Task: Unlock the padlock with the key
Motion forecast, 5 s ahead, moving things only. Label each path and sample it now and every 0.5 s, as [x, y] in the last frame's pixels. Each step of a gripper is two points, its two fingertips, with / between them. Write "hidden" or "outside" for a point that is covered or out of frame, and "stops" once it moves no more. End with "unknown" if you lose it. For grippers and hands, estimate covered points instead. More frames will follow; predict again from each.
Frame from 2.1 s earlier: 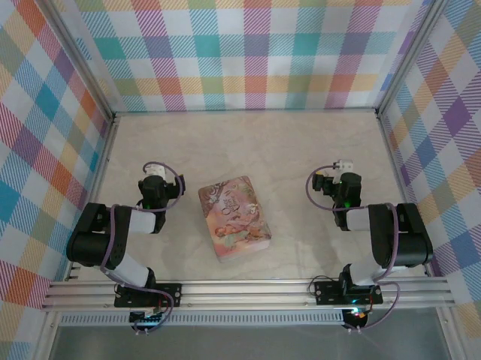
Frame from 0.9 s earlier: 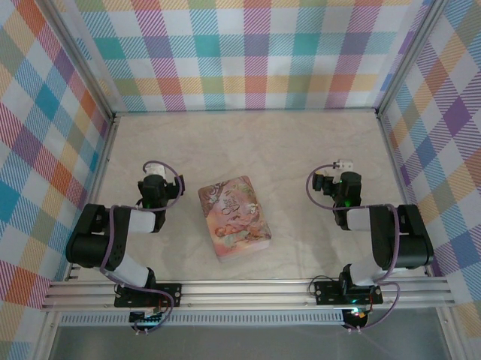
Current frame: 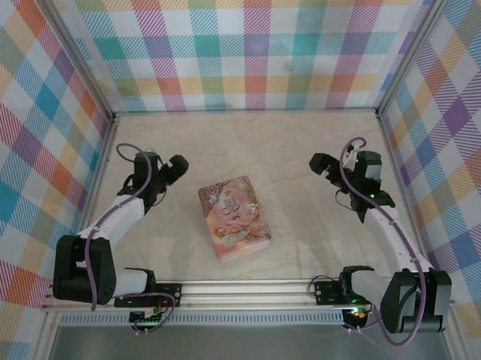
pink illustrated tin box: [234, 218] [238, 219] [243, 212] [248, 206] [251, 204] [252, 203] [258, 200] [262, 194] [258, 187] [255, 184] [255, 182]
small blue padlock: hidden hidden hidden hidden [272, 222] [272, 222] [274, 220] [269, 219] [258, 213] [254, 208] [254, 207]
robot's left gripper: [166, 177]/[183, 163] [203, 196]/[219, 187] [224, 181]/[238, 173] [248, 166]/[262, 158] [229, 164]/[249, 157] [208, 213]/[231, 205] [220, 210]/[240, 200] [223, 187]/[244, 178] [224, 171]/[244, 161] [220, 165]/[239, 154] [215, 166]/[236, 155]
robot's right gripper: [313, 158]/[332, 169] [278, 196]/[293, 202] [263, 218]/[276, 222] [254, 220]/[268, 224] [258, 208]/[278, 211] [275, 173]/[297, 179] [269, 174]/[286, 179] [281, 183]/[296, 188] [277, 185]/[292, 191] [272, 175]/[287, 181] [273, 172]/[292, 178]

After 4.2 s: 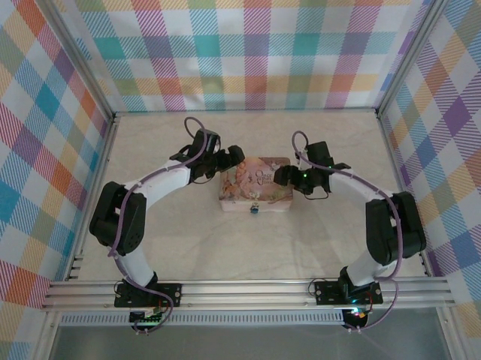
robot's left gripper: [221, 168]/[241, 158] [219, 164]/[239, 154] [209, 168]/[229, 158] [220, 184]/[242, 179] [232, 192]/[254, 190] [233, 194]/[255, 193] [233, 196]/[255, 194] [232, 197]/[254, 195] [224, 182]/[246, 177] [228, 164]/[243, 160] [246, 167]/[257, 166]
robot's right gripper: [274, 180]/[289, 186] [272, 175]/[287, 181] [280, 169]/[299, 175] [314, 165]/[329, 172] [322, 169]/[332, 173] [327, 172]/[334, 176] [327, 176]/[329, 177] [328, 178]/[328, 178] [310, 155]/[310, 155] [272, 170]/[272, 169] [262, 177]/[262, 177]

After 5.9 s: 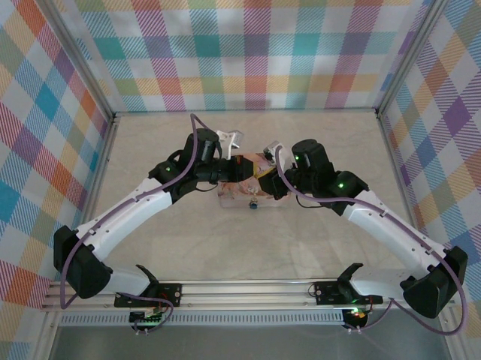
small silver key: hidden [256, 180] [257, 179] [258, 176] [260, 173] [262, 170] hidden hidden [260, 124] [253, 126] [252, 127]
robot's left gripper: [256, 169]/[256, 169] [254, 171]/[254, 171] [259, 173]/[259, 173] [260, 171]/[260, 171] [256, 168]/[261, 171] [236, 161]/[248, 160] [213, 160]/[226, 153] [215, 131]/[227, 122] [238, 124]/[250, 113] [245, 124]/[254, 116] [252, 123]/[253, 122]
robot's right gripper: [258, 179]/[260, 177] [260, 184]/[270, 178] [257, 182]/[260, 179] [258, 180]/[259, 179] [259, 180]/[259, 180] [265, 178]/[265, 178] [269, 151]/[270, 151] [266, 126]/[267, 126] [261, 125]/[261, 125] [255, 128]/[255, 128] [254, 130]/[254, 130]

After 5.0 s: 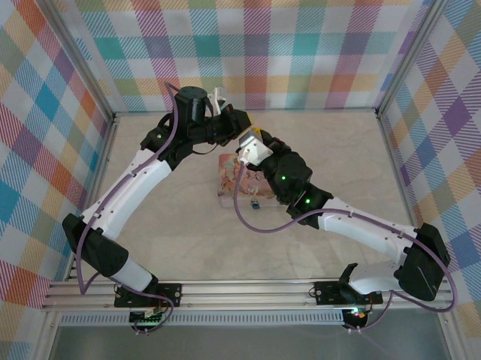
small silver key: [252, 127] [251, 133] [250, 143] [250, 157] [254, 159] [254, 158] [254, 157] [254, 156] [252, 153] [245, 169] hidden
robot's left gripper: [252, 123]/[253, 122] [251, 122]/[251, 122] [248, 141]/[248, 141] [248, 153]/[248, 153] [253, 155]/[254, 155] [257, 155]/[257, 155] [256, 153]/[256, 153] [256, 151]/[256, 151] [248, 149]/[254, 148] [231, 160]/[240, 158] [227, 208]/[239, 205]
robot's right gripper: [254, 130]/[254, 130] [253, 138]/[264, 129] [277, 149]/[292, 142] [261, 168]/[268, 167] [259, 160]/[261, 160] [257, 159]/[258, 159] [256, 160]/[257, 160] [256, 160]/[256, 160] [258, 160]/[259, 160] [268, 167]/[269, 167] [285, 176]/[285, 176]

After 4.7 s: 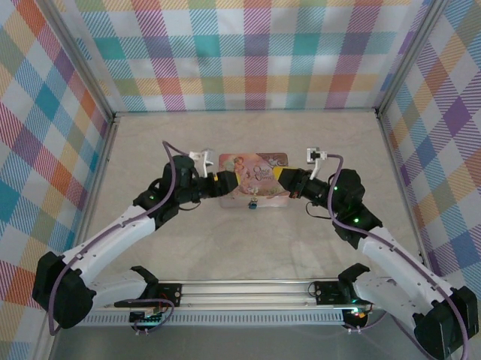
pink illustrated tin box: [254, 180] [254, 179] [254, 176] [256, 174] [256, 174] [256, 173] [258, 170] [259, 169] [262, 168] [264, 167] [266, 166]
small blue padlock: [253, 205] [254, 204] [251, 200] [247, 198] hidden [251, 196] [254, 196] [255, 194] [259, 193] [264, 192] [268, 190]
robot's left gripper: [228, 180]/[238, 178] [229, 207]/[241, 203] [226, 189]/[239, 186] [224, 195]/[243, 192] [236, 200]/[254, 202] [244, 197]/[261, 203] [252, 195]/[266, 202] [248, 193]/[266, 200] [257, 193]/[272, 201] [260, 194]/[274, 202] [264, 193]/[278, 201]
robot's right gripper: [275, 169]/[276, 169] [286, 179]/[286, 179] [288, 179]/[288, 179] [291, 173]/[291, 173] [296, 152]/[296, 152] [299, 155]/[300, 155] [297, 157]/[297, 157] [297, 155]/[297, 155] [298, 156]/[298, 156] [316, 160]/[317, 160] [311, 170]/[311, 170]

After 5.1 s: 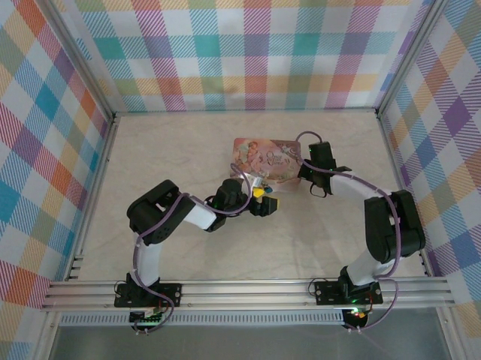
pink illustrated tin box: [267, 165] [267, 165] [265, 164] [263, 163] [260, 163] [259, 163] stops
small blue padlock: [268, 190] [269, 189] [263, 187] [258, 187] [257, 186] [258, 187] [258, 185] [257, 184] [256, 184] [253, 183] [250, 183]
robot's left gripper: [264, 192]/[279, 200] [268, 194]/[280, 202] [266, 191]/[279, 198] [250, 193]/[267, 199] [253, 186]/[272, 192] [256, 187]/[272, 193] [254, 185]/[268, 189] [257, 188]/[269, 191] [258, 187]/[269, 189] [256, 190]/[267, 191] [253, 188]/[263, 189]
robot's right gripper: [308, 169]/[309, 170] [307, 169]/[308, 169] [304, 169]/[305, 169] [302, 169]/[302, 169] [296, 167]/[296, 167] [294, 167]/[295, 167] stops

